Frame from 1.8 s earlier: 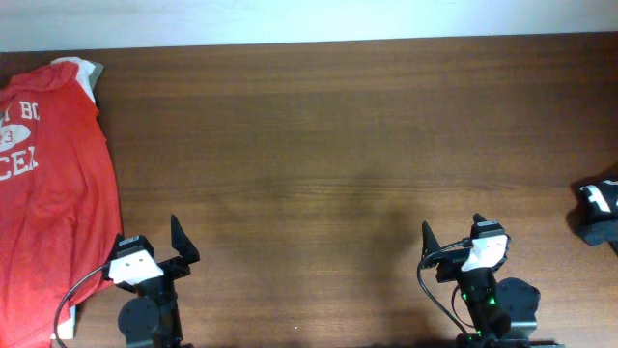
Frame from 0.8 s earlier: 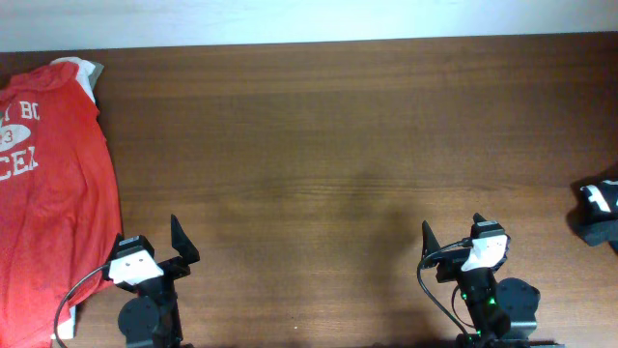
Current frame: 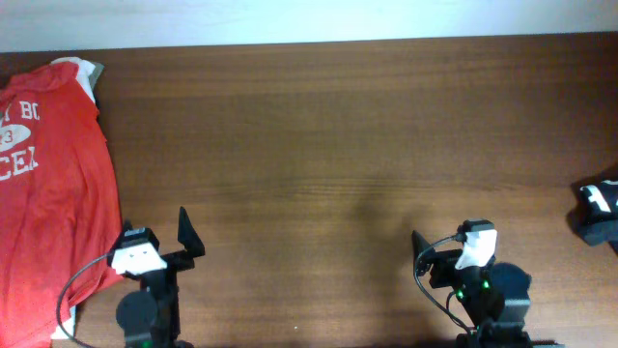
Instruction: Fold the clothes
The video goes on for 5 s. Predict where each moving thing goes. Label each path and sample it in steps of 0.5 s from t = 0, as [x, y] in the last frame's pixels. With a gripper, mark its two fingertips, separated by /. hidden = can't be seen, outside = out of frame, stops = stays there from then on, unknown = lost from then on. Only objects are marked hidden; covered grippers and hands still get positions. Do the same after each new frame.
red T-shirt: [48, 198] [48, 198] [48, 198] [48, 198] [48, 198] [48, 198] [162, 170] [275, 143] [315, 129] [328, 121] [328, 121]
robot's left gripper: [130, 223]/[181, 211] [160, 139]/[203, 133] [164, 143]/[204, 136] [119, 148]/[150, 134] [99, 204]/[124, 189] [110, 207]/[110, 207] [175, 98]/[175, 98] [332, 46]/[332, 46] [309, 6]/[359, 12] [258, 79]/[301, 90] [256, 85]/[299, 97]
robot's right gripper: [416, 232]/[460, 227] [402, 203]/[442, 209] [402, 212]/[442, 218] [407, 241]/[449, 250] [402, 245]/[443, 256] [401, 239]/[440, 249] [400, 233]/[439, 243] [400, 230]/[439, 239] [400, 230]/[439, 239] [389, 218]/[425, 229] [390, 206]/[415, 216]

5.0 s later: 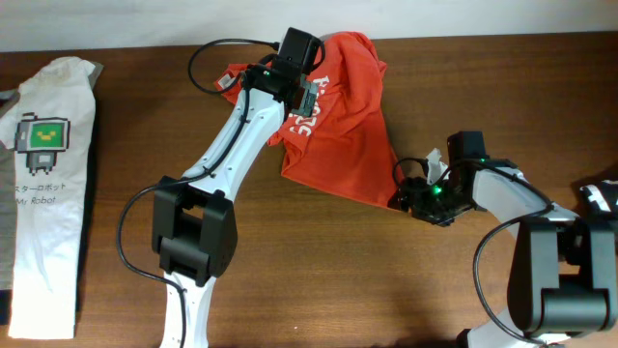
red T-shirt: [328, 121] [339, 119] [374, 113] [389, 112] [383, 113] [380, 113] [380, 113] [365, 104] [339, 90] [336, 93] [325, 144]
robot's left gripper: [256, 85]/[299, 97] [258, 89]/[301, 101] [264, 107]/[306, 120] [335, 152]/[367, 171] [309, 151]/[332, 161] [331, 154]/[333, 155] [324, 149]/[344, 157] [315, 151]/[315, 151] [197, 52]/[197, 52] [93, 15]/[93, 15] outside
robot's right gripper: [390, 206]/[415, 216] [402, 209]/[402, 209] [519, 141]/[520, 141] [520, 141]/[520, 141] [514, 148]/[515, 149] [506, 147]/[506, 148] [506, 148]/[506, 148] [508, 151]/[508, 151] [527, 115]/[528, 115] [599, 65]/[600, 65] outside

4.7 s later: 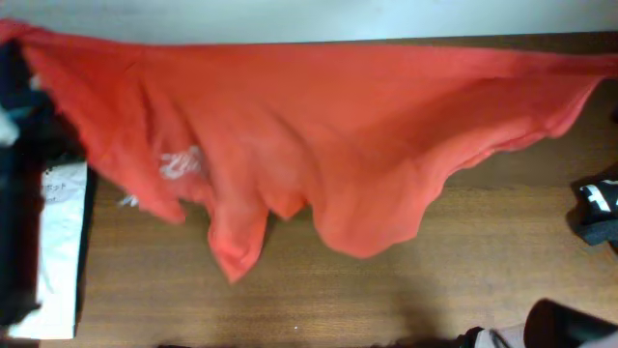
red T-shirt: [295, 126] [345, 156] [336, 165] [329, 166] [321, 166] [316, 151] [297, 159] [308, 214] [321, 160] [281, 118] [300, 222]
robot's left gripper: [19, 36]/[19, 36] [82, 20]/[82, 20] [204, 52]/[204, 52] outside [193, 82]/[193, 82] [159, 30]/[159, 30] [4, 83]/[4, 83] [14, 32]/[14, 32] [192, 20]/[192, 20] outside [1, 113]/[1, 113]
robot's right gripper: outside outside [519, 98]/[519, 98] [486, 93]/[487, 93] [489, 111]/[489, 111] [525, 61]/[525, 62] outside outside [513, 82]/[514, 83] [547, 78]/[547, 79] outside

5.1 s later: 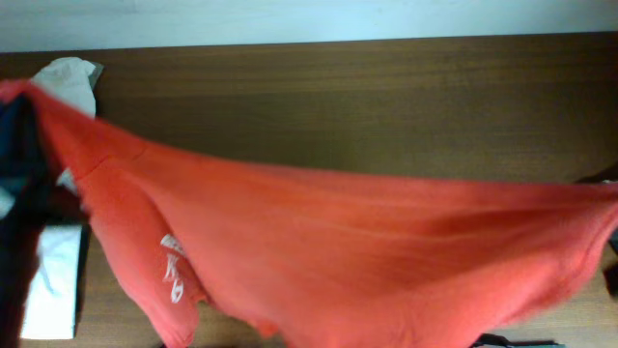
red T-shirt: [308, 250] [352, 174] [331, 165] [295, 234] [295, 232] [295, 229] [308, 218] [329, 200] [339, 193] [339, 195] [337, 200]
robot's left gripper: [29, 92]/[29, 92] [171, 48]/[171, 48] [158, 35]/[158, 35] outside [122, 52]/[122, 52] [87, 73]/[87, 73] [80, 57]/[80, 57] [267, 74]/[267, 74] [230, 61]/[230, 61] [229, 89]/[229, 89] [237, 152]/[237, 152]
robot's right gripper: outside [574, 125]/[575, 125] [593, 134]/[593, 134] outside [611, 162]/[612, 162] outside outside [454, 94]/[454, 94] [504, 103]/[504, 103] [496, 140]/[496, 140] [481, 165]/[481, 165]

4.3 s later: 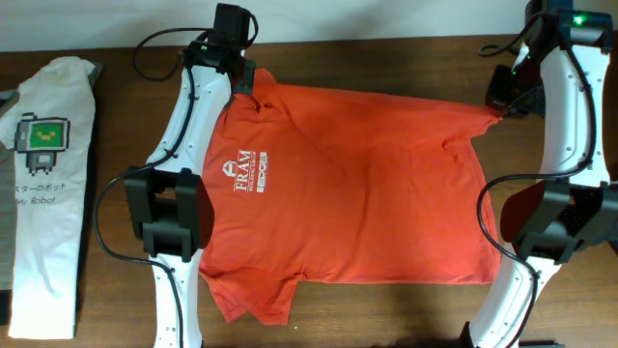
red T-shirt: [340, 193] [338, 198] [336, 202] stops
robot's left gripper: [228, 79]/[228, 79] [230, 125]/[230, 125] [237, 152]/[237, 152] [236, 151]/[238, 152] [222, 143]/[252, 147] [221, 127]/[241, 129] [184, 82]/[220, 88] [233, 170]/[271, 178] [235, 240]/[272, 245] [238, 237]/[279, 242] [231, 259]/[273, 253]
robot's right gripper: [502, 115]/[502, 115] [481, 167]/[482, 167] [476, 156]/[476, 156] [456, 191]/[469, 197] [449, 156]/[490, 175] [482, 134]/[506, 144] [537, 93]/[565, 102] [474, 201]/[527, 215] [427, 246]/[474, 270] [418, 268]/[460, 295] [416, 262]/[451, 293]

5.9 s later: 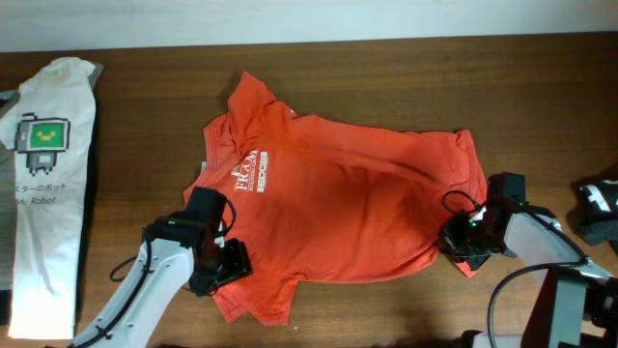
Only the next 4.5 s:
red T-shirt: [332, 204] [332, 204] [332, 202] [339, 202] [345, 183] [337, 171] [332, 166] [328, 162] stops
robot's left gripper: [223, 282]/[249, 271] [206, 282]/[236, 264] [224, 274]/[224, 274] [222, 227]/[222, 227] [220, 192]/[220, 192] [218, 153]/[218, 153] [215, 128]/[215, 128] [206, 143]/[237, 124] [201, 123]/[241, 112] [202, 133]/[242, 123]
robot's right gripper: [435, 247]/[438, 250] [432, 244]/[435, 249] [431, 246]/[432, 246] [429, 278]/[430, 279] [452, 262]/[452, 263] [464, 215]/[464, 215] [462, 173]/[462, 173] [448, 162]/[452, 164] [465, 144]/[502, 169] [445, 173]/[476, 199]

